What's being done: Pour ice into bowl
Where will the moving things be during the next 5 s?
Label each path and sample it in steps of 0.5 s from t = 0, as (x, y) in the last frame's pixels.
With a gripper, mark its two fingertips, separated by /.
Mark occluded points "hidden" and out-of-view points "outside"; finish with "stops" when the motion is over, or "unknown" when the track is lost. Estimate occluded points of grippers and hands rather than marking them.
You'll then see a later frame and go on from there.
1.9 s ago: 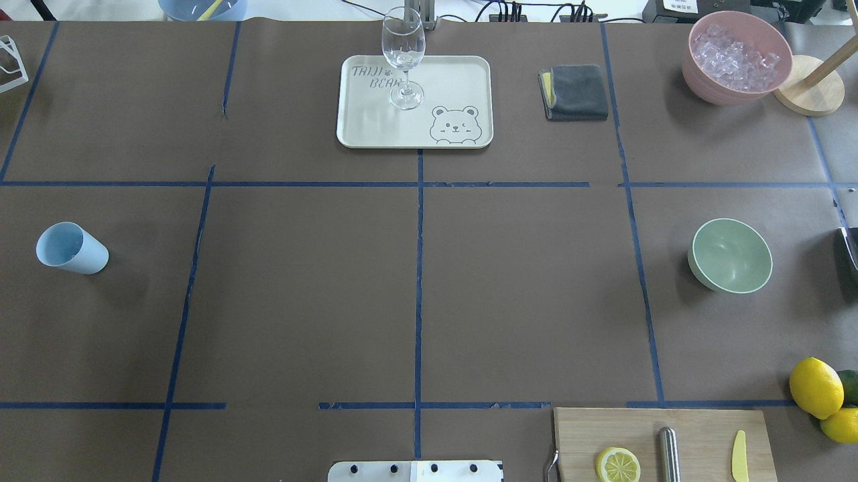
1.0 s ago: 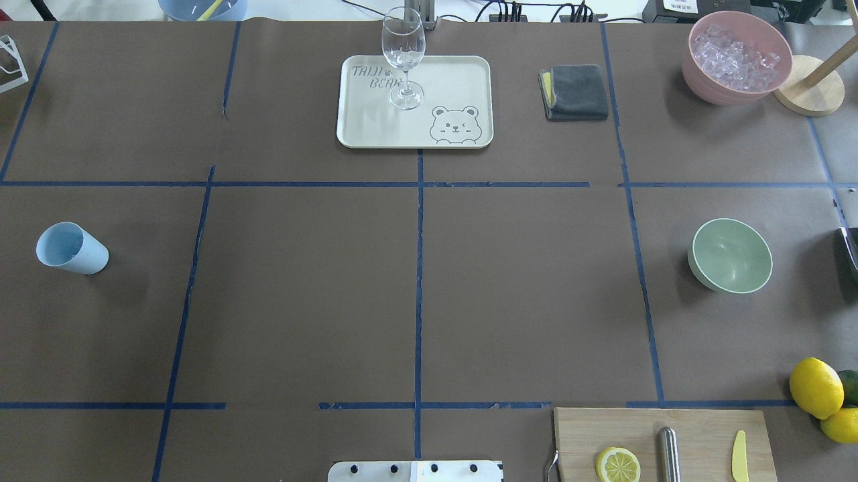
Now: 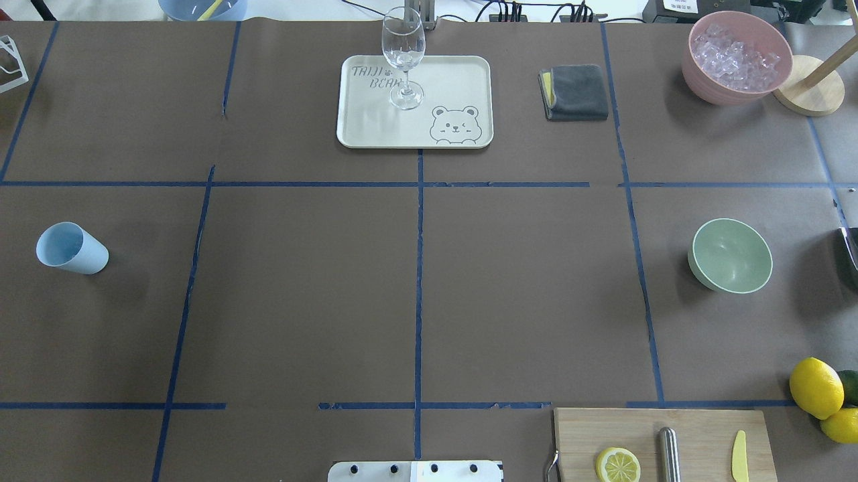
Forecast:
green bowl: (729, 256) (729, 256) (729, 256) (729, 256) (725, 250) (645, 217) (514, 199) (383, 212) (313, 240) (308, 250) (308, 250)
robot's right gripper: outside (800, 213)/(839, 197) (753, 243)/(792, 227) (746, 244)/(769, 234) (751, 239)/(754, 238) (690, 212)/(692, 212) (546, 194)/(548, 194) (416, 214)/(418, 214) (348, 243)/(350, 243) (342, 252)/(348, 253) (323, 224)/(368, 228)

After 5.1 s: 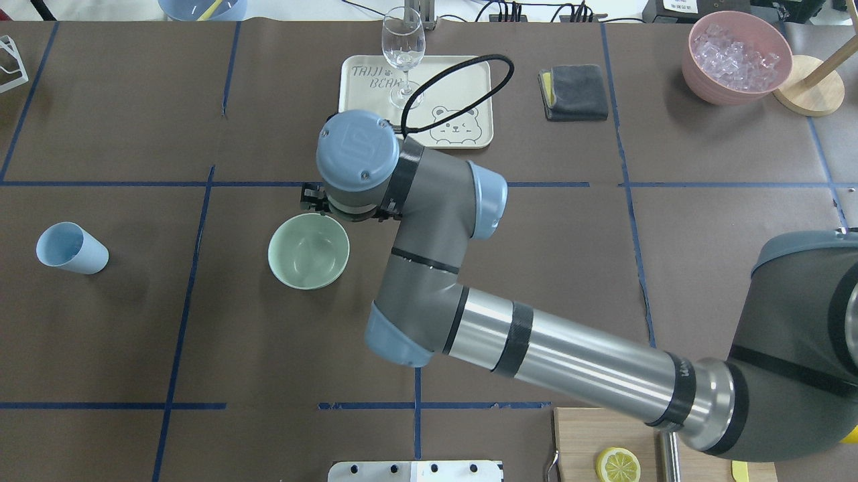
robot's left gripper: outside outside outside outside outside/(37, 153) (10, 217)/(65, 222) (8, 252)/(63, 252) (18, 252)/(72, 251) (38, 252)/(91, 252) (60, 254)/(110, 253) (50, 239)/(101, 236)
robot's right gripper: (328, 212)/(378, 217) (460, 137)/(513, 134) (658, 88)/(703, 75) (804, 105)/(846, 87) (844, 129)/outside (851, 131)/outside stops

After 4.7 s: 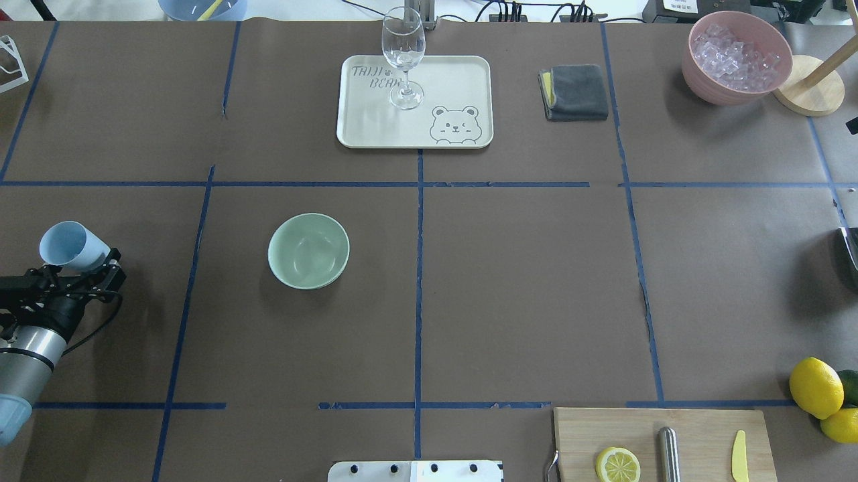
light blue cup: (75, 248) (74, 242) (73, 237) (75, 235) (92, 228) (135, 214) (177, 202) (208, 205) (237, 218) (250, 220) (251, 220)
clear ice cubes: hidden hidden hidden hidden hidden hidden (177, 208) (194, 204) hidden hidden hidden
robot's left gripper: (62, 252)/(112, 250) (47, 235)/(97, 232) (56, 233)/(103, 230) (65, 231)/(103, 228) (81, 226)/(118, 226) (133, 201)/(172, 212) (164, 176)/(204, 196) (204, 181)/(235, 205) (227, 188)/(248, 213) (246, 190)/(257, 214) (250, 188)/(255, 211)
robot's right gripper: (852, 129)/outside (851, 127)/outside (851, 128)/outside (852, 129)/outside (853, 130)/outside outside outside outside outside stops

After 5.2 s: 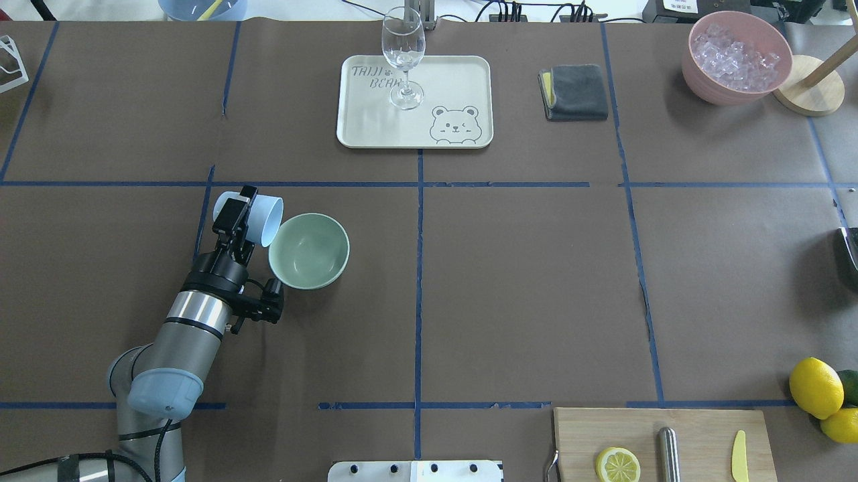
light blue cup: (249, 218) (249, 217) (248, 214) (247, 210) (247, 208) (250, 212) (261, 225) (269, 238) (266, 243) (249, 248) (170, 246)
robot's left gripper: (251, 188)/(253, 210) (251, 188)/(252, 209) (251, 187)/(251, 209) (253, 179)/(246, 198) (254, 179)/(246, 197) (253, 178)/(246, 197) (239, 167)/(252, 190) (258, 208)/(296, 233) (275, 224)/(316, 237) (250, 230)/(289, 241) (169, 227)/(208, 238)

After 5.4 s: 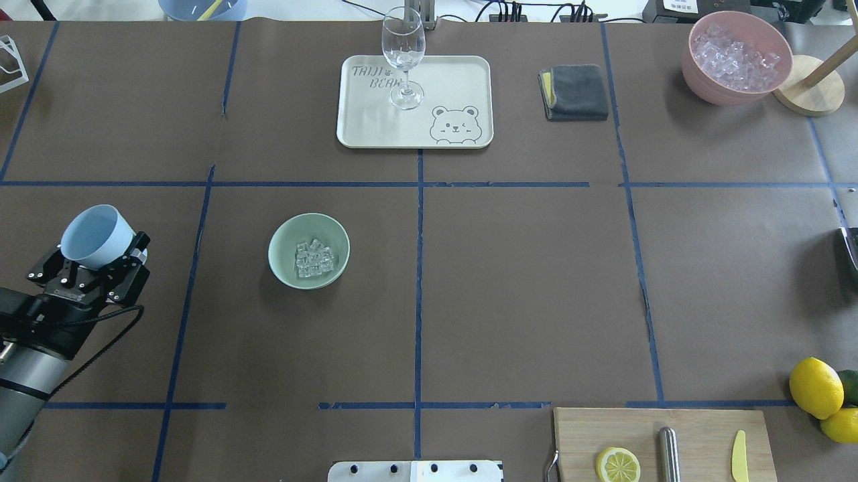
light blue cup: (103, 240) (47, 235) (30, 236) (34, 239) (43, 241) (50, 230) (56, 226) (60, 228) (62, 231) stops
robot's left gripper: (100, 222)/(140, 232) (50, 223)/(86, 227) (29, 227)/(65, 228) (30, 229)/(68, 231) (37, 232)/(76, 234) (40, 221)/(79, 222) (46, 214)/(86, 214) (46, 219)/(86, 219) (42, 222)/(90, 222) (39, 221)/(93, 221) (22, 206)/(76, 204)

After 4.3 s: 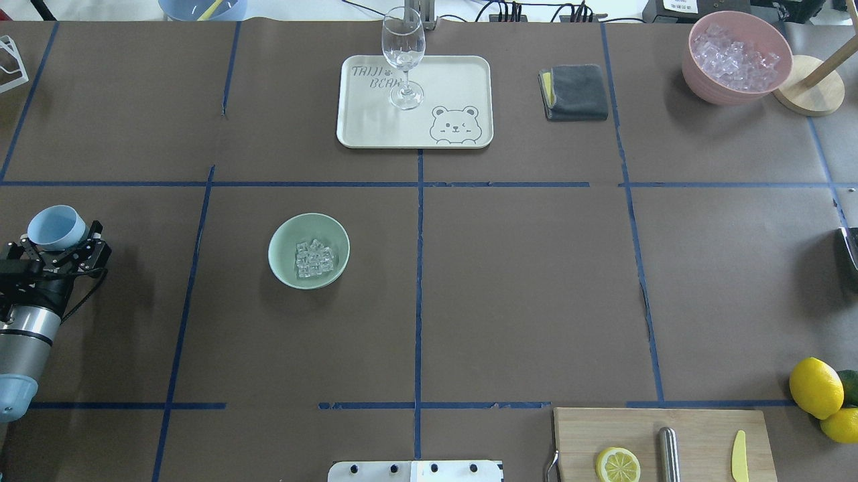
robot's left gripper: (40, 223)/(94, 223) (34, 216)/(88, 215) (2, 184)/(60, 183) outside/(27, 133) outside outside outside outside outside stops
robot's right gripper: outside outside outside outside outside (778, 124)/(820, 109) (639, 126)/(679, 119) (494, 158)/(541, 154) (369, 213)/(425, 211) (319, 241)/(371, 239) (332, 246)/(372, 245)

